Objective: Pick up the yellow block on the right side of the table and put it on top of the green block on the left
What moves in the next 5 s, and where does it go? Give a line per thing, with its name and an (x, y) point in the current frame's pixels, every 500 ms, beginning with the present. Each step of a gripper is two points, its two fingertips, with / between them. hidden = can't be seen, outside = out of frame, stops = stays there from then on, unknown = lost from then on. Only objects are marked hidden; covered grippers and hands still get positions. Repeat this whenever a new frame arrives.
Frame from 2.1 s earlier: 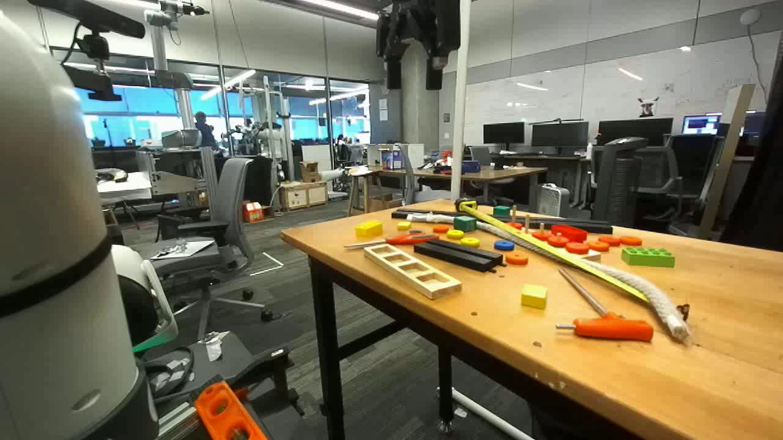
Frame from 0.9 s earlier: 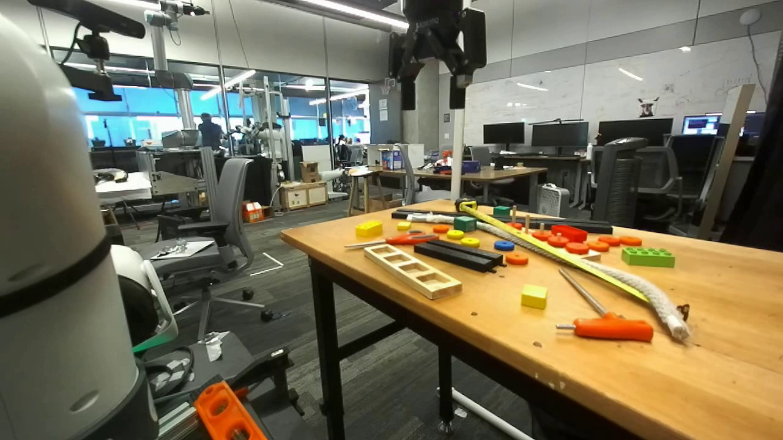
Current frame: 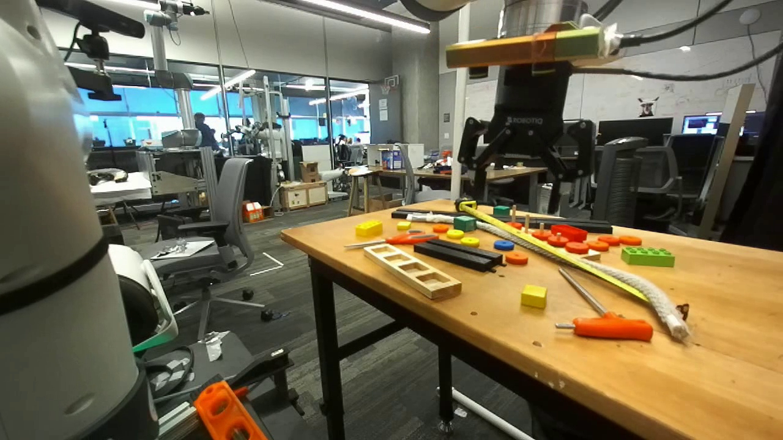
yellow cube block: (533, 296) (533, 296) (533, 296) (533, 296) (533, 296) (534, 296) (536, 297) (531, 281) (516, 249) (500, 219) (487, 215)
gripper: (550, 213)/(480, 201) (570, 247)/(498, 230) (583, 264)/(509, 244) (582, 286)/(508, 267) (571, 302)/(500, 283) (560, 307)/(498, 289) (547, 306)/(522, 299) (543, 293)/(520, 288) (530, 257)/(509, 256) (510, 221)/(492, 221) (494, 217)/(480, 216)

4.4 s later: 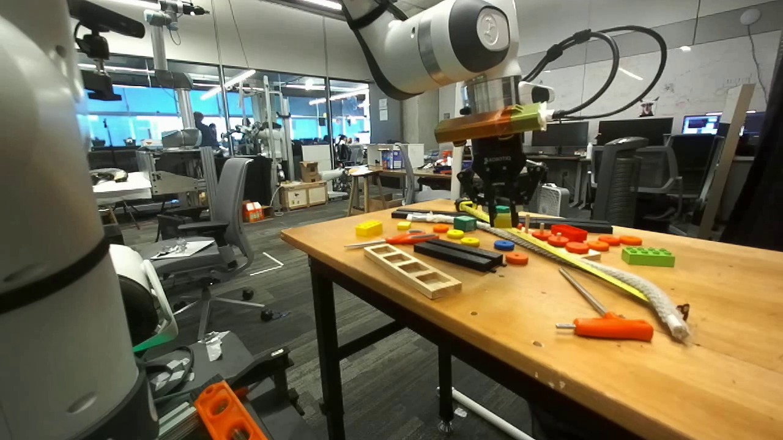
yellow cube block: (503, 220) (490, 216) (477, 213) (469, 212) stops
gripper: (514, 226)/(496, 226) (497, 215)/(482, 215) (488, 219)/(475, 218) (478, 217)/(466, 215) (470, 220)/(460, 218) (468, 218)/(457, 216) (469, 218)/(458, 216) (471, 218)/(460, 216) (472, 219)/(462, 217) (479, 222)/(454, 217) (482, 217)/(451, 212)

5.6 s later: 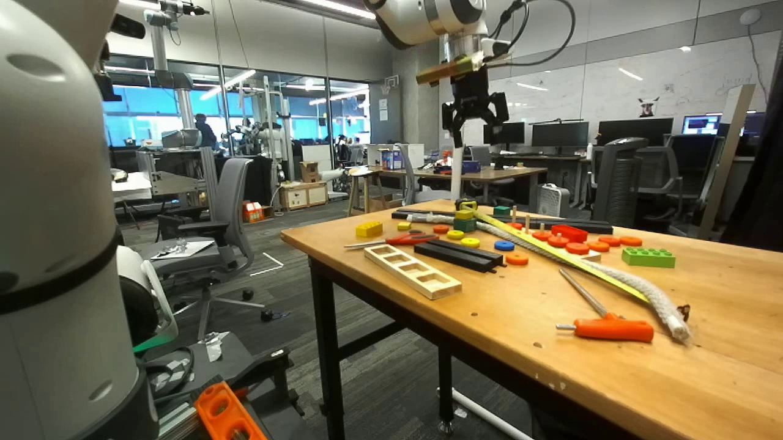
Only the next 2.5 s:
gripper: (495, 145)/(461, 148) (524, 58)/(483, 74) outside/(509, 23) (521, 17)/(462, 39) (466, 47)/(412, 58) (464, 49)/(410, 60)

